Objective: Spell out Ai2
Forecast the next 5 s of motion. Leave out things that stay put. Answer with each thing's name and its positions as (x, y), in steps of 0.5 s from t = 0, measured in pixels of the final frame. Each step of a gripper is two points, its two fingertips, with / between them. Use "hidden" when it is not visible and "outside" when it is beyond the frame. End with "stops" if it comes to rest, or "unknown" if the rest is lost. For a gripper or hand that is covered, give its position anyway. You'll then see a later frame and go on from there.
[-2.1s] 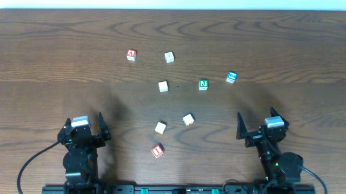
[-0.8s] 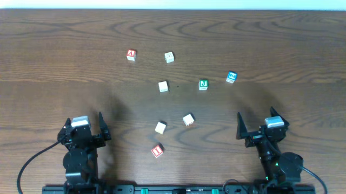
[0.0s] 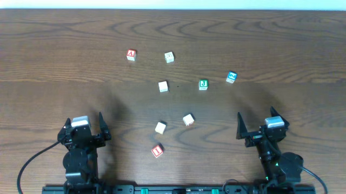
red letter A block: (131, 55) (131, 55) (131, 55) (131, 55) (131, 55) (131, 55) (131, 55) (131, 55) (131, 55) hidden (148, 66)
left gripper: (68, 118)/(100, 112) (68, 114)/(100, 108) (25, 99)/(73, 94) (39, 68)/(85, 65) (83, 54)/(114, 54) (108, 48)/(132, 50) (122, 46)/(143, 51) (122, 46)/(143, 50) (125, 51)/(145, 56) (127, 55)/(138, 57) (143, 65)/(153, 67)
right gripper: (238, 112)/(271, 107) (243, 108)/(276, 103) (265, 91)/(308, 83) (256, 61)/(297, 57) (235, 67)/(266, 67) (228, 70)/(253, 73) (228, 71)/(253, 73) (228, 71)/(253, 74) (228, 72)/(253, 75) stops

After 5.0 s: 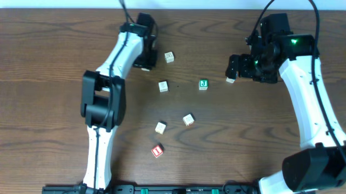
red letter A block: (146, 65) (169, 75) (177, 81) (171, 84) (169, 82) (168, 85) stops
white block: (163, 86) (163, 86) (163, 86) (160, 87) (157, 87) stops
left gripper: (141, 64)/(151, 66) (165, 73)/(175, 76) (172, 80)/(183, 82) (166, 83)/(177, 85) (164, 81)/(174, 83) (163, 84)/(174, 86) (128, 92)/(151, 93) (94, 100)/(129, 99) (59, 108)/(107, 106) (54, 113)/(102, 111) (53, 114)/(101, 112)
right gripper: (228, 74)/(253, 76) (229, 77)/(254, 79) (229, 78)/(254, 81) (229, 79)/(254, 81) (229, 79)/(254, 81) (229, 80)/(254, 82) (228, 102)/(258, 99) (228, 124)/(261, 115) (227, 145)/(265, 132) (181, 170)/(209, 152) (151, 176)/(172, 158)

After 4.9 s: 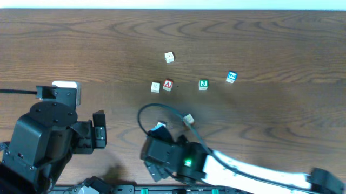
left gripper: (53, 114)/(101, 112) (53, 114)/(101, 112) (53, 114)/(101, 112) (53, 114)/(101, 112) (53, 114)/(101, 112) (53, 114)/(101, 112) (53, 114)/(101, 112) (54, 113)/(101, 110) (57, 111)/(103, 109) (59, 109)/(104, 107) (59, 109)/(104, 106)
right gripper: (152, 176)/(174, 157) (145, 175)/(166, 158) (146, 171)/(164, 157) (149, 164)/(163, 152) (153, 157)/(162, 148) (146, 147)/(155, 139) (161, 112)/(171, 108) (170, 93)/(181, 92) (171, 90)/(182, 89) (172, 86)/(182, 85) (172, 85)/(183, 84)

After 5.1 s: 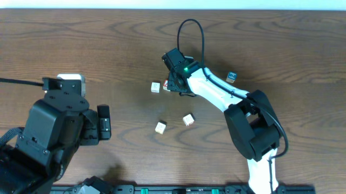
left gripper: (59, 109)/(104, 106) (59, 109)/(104, 106) (59, 109)/(104, 106) (59, 109)/(104, 106) (96, 98)/(133, 96) (133, 86)/(162, 86) (151, 84)/(174, 84) (155, 88)/(174, 88) (158, 90)/(174, 90) (160, 87)/(172, 87) (161, 86)/(172, 86)
right gripper: (172, 85)/(183, 84) (172, 84)/(183, 83) (171, 84)/(183, 83) (170, 72)/(184, 73) (205, 69)/(224, 76) (239, 65)/(265, 78) (255, 68)/(283, 82) (259, 75)/(287, 88) (262, 79)/(289, 92) stops

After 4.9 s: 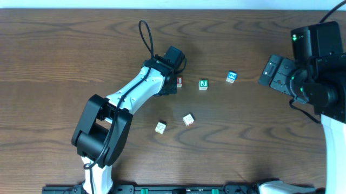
left gripper: (161, 86)/(172, 86) (161, 87)/(171, 87) (159, 86)/(170, 86) (154, 85)/(164, 85) (152, 85)/(165, 85) (154, 85)/(166, 85) (154, 85)/(166, 85) (155, 85)/(165, 85) (149, 88)/(165, 88) (148, 89)/(166, 89) (151, 88)/(169, 88)

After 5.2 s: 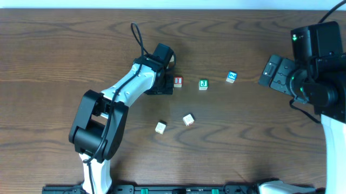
left gripper: (152, 87)/(170, 87) (153, 86)/(170, 86) (154, 86)/(169, 86) (155, 86)/(168, 86) (156, 86)/(168, 86) (156, 85)/(164, 85) (157, 85)/(163, 85) (159, 84)/(164, 84) stops

